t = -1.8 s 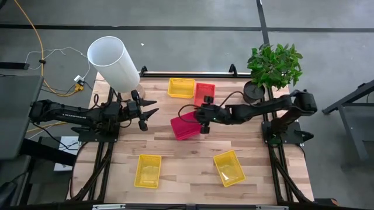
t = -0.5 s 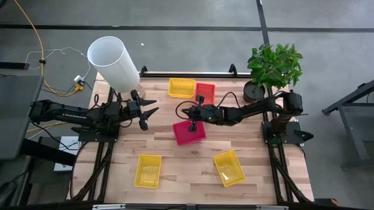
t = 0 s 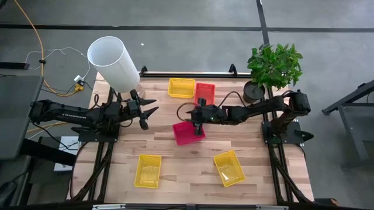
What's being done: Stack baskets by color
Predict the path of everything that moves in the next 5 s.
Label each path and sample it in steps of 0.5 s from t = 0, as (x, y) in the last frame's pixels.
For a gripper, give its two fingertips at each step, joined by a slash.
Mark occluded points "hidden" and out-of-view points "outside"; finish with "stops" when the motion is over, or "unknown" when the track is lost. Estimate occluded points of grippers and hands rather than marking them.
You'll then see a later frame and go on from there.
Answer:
yellow basket: (148, 171) (148, 171) (148, 171) (148, 171) (148, 171) (148, 171) (153, 159) (165, 124) (176, 96) (180, 88) (183, 80)
robot's left gripper: (157, 101)/(159, 107) (158, 103)/(159, 109) (160, 116)/(160, 123) (160, 120)/(160, 126) (153, 147)/(152, 153) (153, 155)/(151, 160) (155, 152)/(155, 153) (163, 108)/(163, 108) (165, 84)/(165, 84) (161, 74)/(161, 74) (172, 74)/(172, 74)
robot's right gripper: (185, 120)/(186, 114) (202, 129)/(202, 124) (217, 122)/(217, 121) (220, 123)/(220, 122) (219, 123)/(220, 120) (219, 123)/(220, 120) (219, 123)/(221, 120) (219, 123)/(221, 120) (220, 121)/(221, 118) stops

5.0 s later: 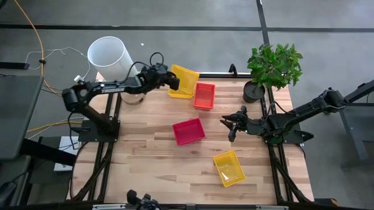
robot's left gripper: (172, 74)/(172, 74) (171, 80)/(171, 80) (170, 82)/(170, 82) (170, 82)/(173, 82) (173, 75)/(179, 77) (175, 70)/(181, 73) (184, 76)/(184, 76) (184, 73)/(184, 73) (187, 74)/(187, 74) (174, 99)/(174, 99) (152, 120)/(152, 120)
robot's right gripper: (220, 120)/(222, 117) (220, 120)/(222, 117) (221, 120)/(222, 117) (221, 120)/(222, 117) (221, 120)/(222, 117) (221, 119)/(223, 116) (221, 117)/(223, 114) (221, 117)/(223, 114) (221, 117)/(223, 114) (221, 118)/(222, 115) (217, 136)/(217, 132)

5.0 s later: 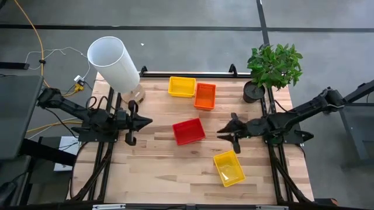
yellow basket: (229, 168) (229, 168) (229, 168) (227, 165) (202, 127) (183, 89) (183, 85) stops
robot's right gripper: (217, 136)/(217, 132) (218, 151)/(217, 145) (226, 156)/(224, 148) (226, 151)/(225, 150) (212, 118)/(212, 118) (194, 90)/(194, 90) (192, 89)/(192, 89) (194, 86)/(194, 86) (193, 88)/(193, 88) (190, 86)/(195, 86) (195, 93)/(200, 88)

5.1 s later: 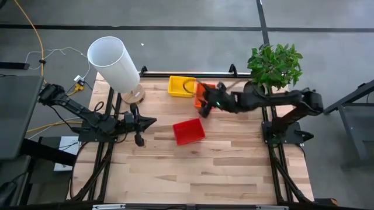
robot's left gripper: (157, 120)/(157, 120) (159, 118)/(159, 118) (157, 115)/(157, 115) (146, 116)/(146, 116) (148, 119)/(148, 119) (148, 116)/(148, 116) stops
robot's right gripper: (198, 99)/(203, 93) (205, 118)/(205, 117) (206, 120)/(206, 120) (207, 121)/(207, 121) (207, 124)/(207, 124) (222, 117)/(222, 117) (230, 118)/(230, 118) (234, 120)/(234, 120) stops

